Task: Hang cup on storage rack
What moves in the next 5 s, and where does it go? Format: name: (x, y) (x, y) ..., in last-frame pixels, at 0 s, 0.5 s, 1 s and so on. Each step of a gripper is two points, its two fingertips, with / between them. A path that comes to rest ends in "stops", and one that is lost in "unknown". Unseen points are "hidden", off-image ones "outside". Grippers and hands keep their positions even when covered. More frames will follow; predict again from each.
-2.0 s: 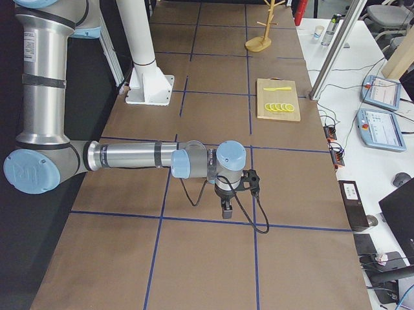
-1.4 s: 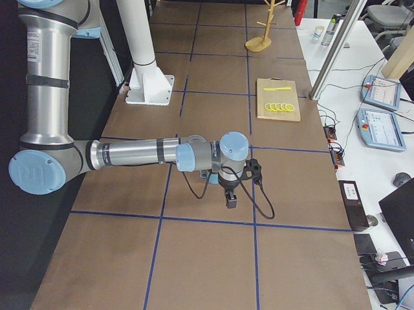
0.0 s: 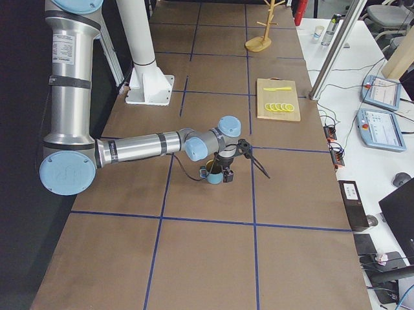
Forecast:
blue cup with yellow interior: (213, 172) (213, 172) (218, 161) (225, 142) (232, 123) (227, 103) (222, 86) stops
robot's right gripper: (218, 166)/(225, 181) (217, 173)/(221, 180) (217, 176)/(217, 176) (223, 159)/(223, 160) (231, 126)/(231, 127) (225, 98)/(224, 99) (219, 89)/(219, 89) (217, 90)/(216, 90) (217, 87)/(214, 91) (229, 75)/(224, 85) (242, 87)/(241, 99)

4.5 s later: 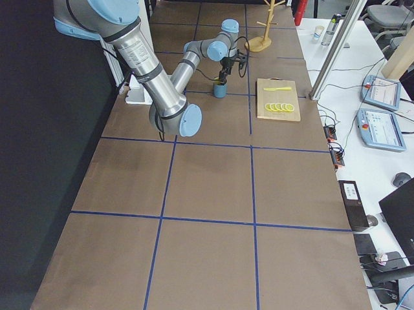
robot's left gripper: (228, 1)/(227, 5) (231, 0)/(230, 5) outside/(236, 4) (240, 0)/(237, 4) (242, 12)/(236, 15) (239, 34)/(230, 36) (232, 58)/(221, 60) (227, 75)/(214, 77) (222, 82)/(209, 84) (220, 86)/(207, 89) (218, 88)/(206, 91)
robot's right gripper: (228, 76)/(223, 85) (241, 85)/(239, 97) (251, 123)/(255, 139) (240, 168)/(246, 188) (222, 192)/(226, 214) stops

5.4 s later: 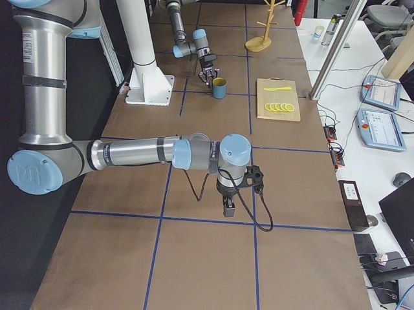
blue cup with yellow interior: (219, 88) (228, 81) (236, 74) (245, 62) (256, 44) (262, 31) (266, 20) (267, 15) stops
robot's left gripper: (216, 90)/(209, 92) (215, 89)/(212, 90) (223, 81)/(221, 82) (236, 70)/(236, 69) (251, 47)/(252, 46) (258, 32)/(260, 30) (262, 20)/(265, 18) (264, 12)/(267, 10) stops
robot's right gripper: (223, 191)/(227, 213) (223, 190)/(227, 212) (224, 189)/(228, 211) (225, 188)/(229, 210) (225, 187)/(229, 209) (226, 187)/(230, 209) (226, 187)/(231, 209) (227, 186)/(231, 208) stops

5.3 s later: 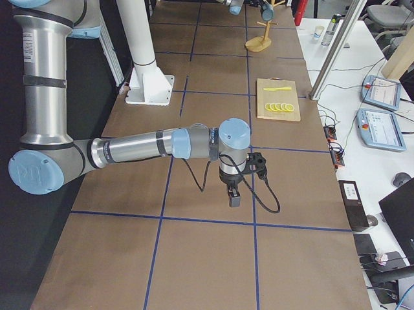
robot's left gripper: (264, 14)/(266, 11) (264, 14)/(266, 12) (263, 15)/(267, 11) (259, 17)/(269, 6) (258, 12)/(266, 1) (256, 11)/(259, 4) (252, 15)/(252, 12) (252, 16)/(251, 16) (255, 11)/(252, 15) (252, 10)/(248, 15) (251, 3)/(247, 9)

